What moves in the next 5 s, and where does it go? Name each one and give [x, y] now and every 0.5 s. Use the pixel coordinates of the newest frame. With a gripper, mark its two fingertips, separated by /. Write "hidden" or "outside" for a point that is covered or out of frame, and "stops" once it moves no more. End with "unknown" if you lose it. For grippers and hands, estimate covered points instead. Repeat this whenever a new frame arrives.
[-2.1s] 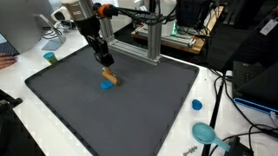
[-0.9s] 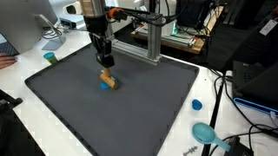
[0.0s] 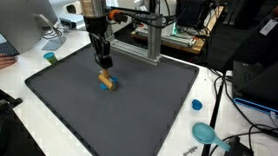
wooden roller: [106, 80] [105, 80] [105, 81] [96, 77] [92, 71] [110, 59] [110, 59] [110, 60] [104, 60] [102, 54] [102, 62]
gripper: [100, 58]/[105, 62] [100, 59]/[104, 63] [100, 60]/[104, 65] [91, 63]/[93, 68] [85, 42]/[91, 46] [102, 34]/[111, 36] [101, 36]/[112, 35] [97, 40]/[108, 39] [89, 36]/[100, 33] [86, 34]/[96, 29] [85, 41]/[95, 36]

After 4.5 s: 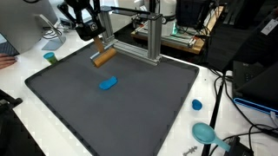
wooden roller: [103, 53] [102, 62] [101, 70] [100, 78] [103, 79] [105, 80] [105, 81] [111, 82] [125, 84] [124, 75] [121, 66]
gripper: [87, 33]/[96, 28] [86, 40]/[95, 35] [87, 52]/[96, 47] [89, 62]/[96, 57] [93, 64]/[100, 58] [94, 66]/[101, 60] [93, 66]/[100, 60] [92, 64]/[98, 59] [107, 70]/[112, 64] [109, 56]/[115, 51] [111, 46]/[119, 41]

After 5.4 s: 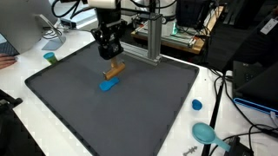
wooden roller: [114, 69] [113, 73] [112, 77] [110, 80] [109, 80] [109, 80] [108, 80] [107, 79] [105, 77] [100, 67] [97, 42]
gripper: [108, 52]/[116, 47] [108, 56]/[116, 52] [106, 61]/[114, 57] [103, 66]/[112, 61] [103, 68]/[111, 63] [101, 67]/[110, 63] [100, 66]/[109, 63] [99, 66]/[108, 62] [97, 64]/[106, 61] [88, 53]/[98, 50] [77, 3]/[92, 2]

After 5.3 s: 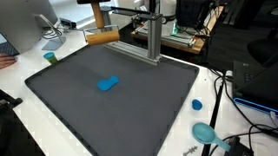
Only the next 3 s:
wooden roller: [101, 29] [119, 44] [137, 41] [138, 40] [137, 27] [137, 26] [137, 29]
gripper: outside [106, 20]/[116, 18] [132, 18]/[141, 18] [134, 15]/[142, 16] outside/[141, 1] outside/[140, 1] [134, 6]/[141, 8]

